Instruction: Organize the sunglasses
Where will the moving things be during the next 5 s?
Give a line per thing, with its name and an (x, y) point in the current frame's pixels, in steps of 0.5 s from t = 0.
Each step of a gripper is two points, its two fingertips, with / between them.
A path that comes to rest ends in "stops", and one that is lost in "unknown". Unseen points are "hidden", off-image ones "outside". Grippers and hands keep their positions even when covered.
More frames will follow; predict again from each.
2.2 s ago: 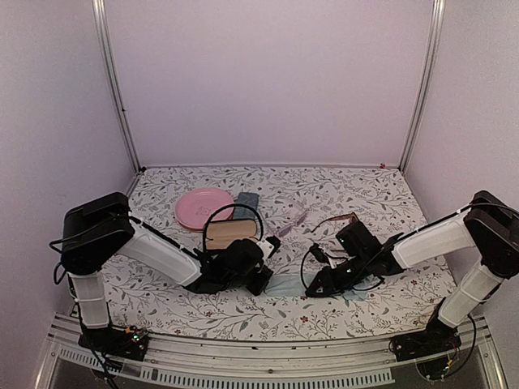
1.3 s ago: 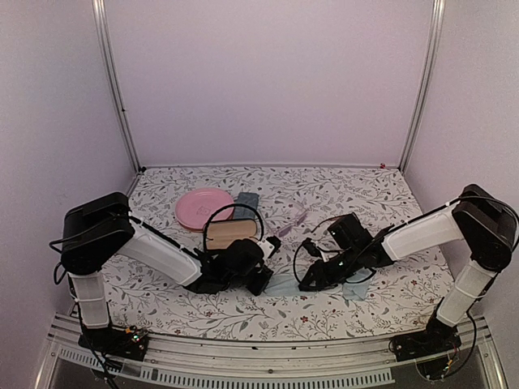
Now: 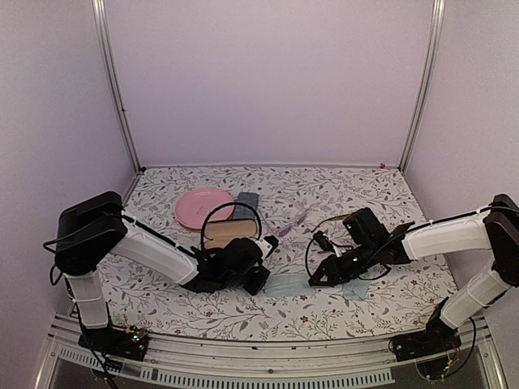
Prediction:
robot's left gripper: (261, 267)/(268, 273) (261, 269)/(269, 275) (260, 272)/(267, 277) (261, 272)/(267, 277) (261, 271)/(267, 275) (260, 269)/(266, 273) (250, 273)/(257, 278) (250, 275)/(258, 280) (252, 273)/(260, 279) (254, 273)/(262, 279) (267, 274)/(275, 282)
robot's right gripper: (310, 283)/(315, 282) (291, 289)/(295, 288) (275, 290)/(279, 290) (266, 292)/(270, 291) (266, 295)/(270, 295) (267, 301)/(272, 301) (271, 299)/(275, 299) (292, 295)/(297, 296) (302, 291)/(308, 291) (301, 270)/(308, 271) (294, 284)/(300, 285)

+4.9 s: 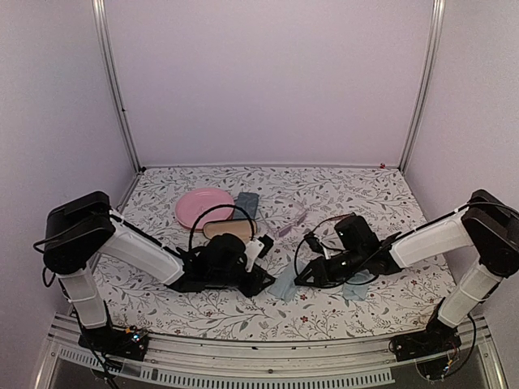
robot's left gripper: (266, 274)/(274, 281) (269, 277)/(279, 285) (268, 276)/(277, 284) (267, 276)/(277, 284) (267, 276)/(277, 284) (267, 276)/(277, 284) (266, 276)/(275, 284) (266, 284)/(275, 291) (270, 284)/(284, 290) (273, 283)/(287, 288) (277, 281)/(286, 282)
robot's right gripper: (295, 283)/(301, 283) (288, 289)/(294, 291) (282, 293)/(287, 295) (280, 296)/(286, 299) (283, 294)/(290, 297) (287, 295)/(294, 298) (290, 295)/(298, 299) (291, 292)/(299, 295) (289, 287)/(297, 291) (294, 289)/(301, 293) (296, 286)/(302, 291)

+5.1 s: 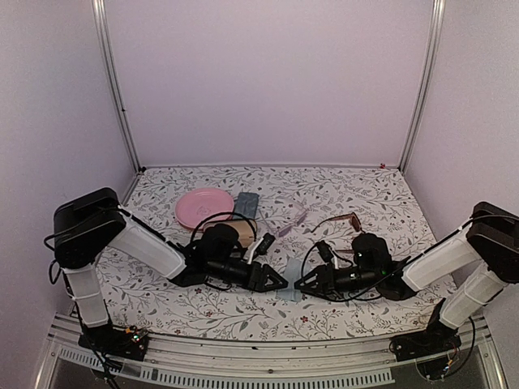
robot's left gripper: (278, 283)/(286, 284) (279, 291)/(286, 291) (279, 293)/(286, 292) (279, 292)/(286, 292) (278, 292)/(286, 291) (278, 290)/(285, 290) (277, 289)/(285, 290) (278, 290)/(285, 292) (276, 291)/(283, 293) stops

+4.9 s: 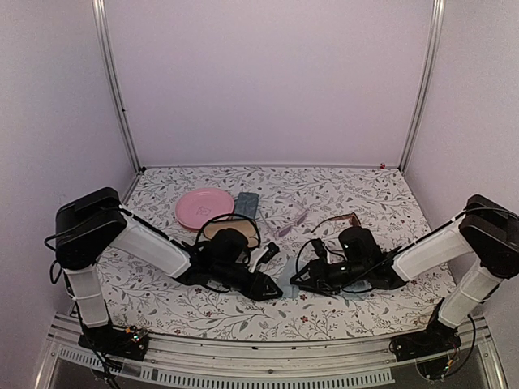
light blue cleaning cloth: (292, 278) (290, 279) (290, 279) (290, 280) (289, 280) (289, 280) (288, 281) (286, 283) (278, 286) stops
robot's left gripper: (273, 292)/(281, 296) (270, 293)/(277, 298) (259, 285)/(268, 291) (257, 283)/(268, 290) (265, 275)/(279, 284) (265, 276)/(278, 287) (263, 275)/(275, 288) (261, 274)/(272, 288) (250, 277)/(260, 293) (240, 280)/(252, 292) (246, 289)/(256, 296)
robot's right gripper: (291, 282)/(300, 287) (284, 282)/(293, 287) (280, 291)/(290, 297) (288, 271)/(297, 276) (293, 258)/(302, 262) (293, 263)/(302, 267) (295, 267)/(304, 270) (294, 272)/(305, 274) (296, 269)/(307, 270) (278, 254)/(288, 252) (278, 262)/(286, 259)

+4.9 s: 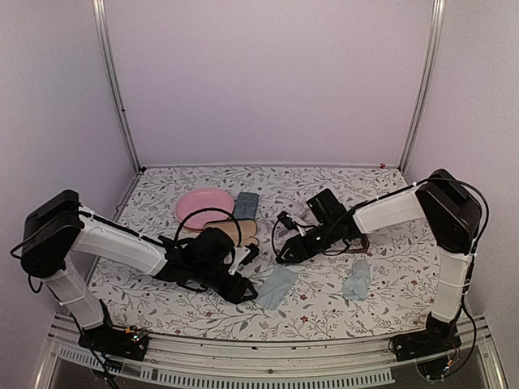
light blue cleaning cloth: (276, 287) (276, 288) (276, 289) (276, 289) (277, 289) (279, 289) (281, 289) (281, 289) (276, 284) (262, 270) (249, 257)
robot's left gripper: (245, 288)/(256, 296) (251, 292)/(259, 297) (253, 294)/(259, 297) (254, 296)/(256, 297) (253, 293)/(260, 297) (253, 292)/(261, 297) (258, 289)/(263, 292) (258, 290)/(262, 292) (257, 292)/(258, 292) (249, 283)/(249, 283) (230, 261)/(230, 261)
robot's right gripper: (278, 260)/(286, 257) (276, 265)/(283, 261) (278, 268)/(282, 265) (279, 269)/(282, 266) (283, 273)/(283, 272) (294, 273)/(294, 273) (295, 272)/(295, 272) (295, 272)/(295, 272) (295, 271)/(295, 271) (290, 263)/(291, 263) (270, 245)/(270, 245)

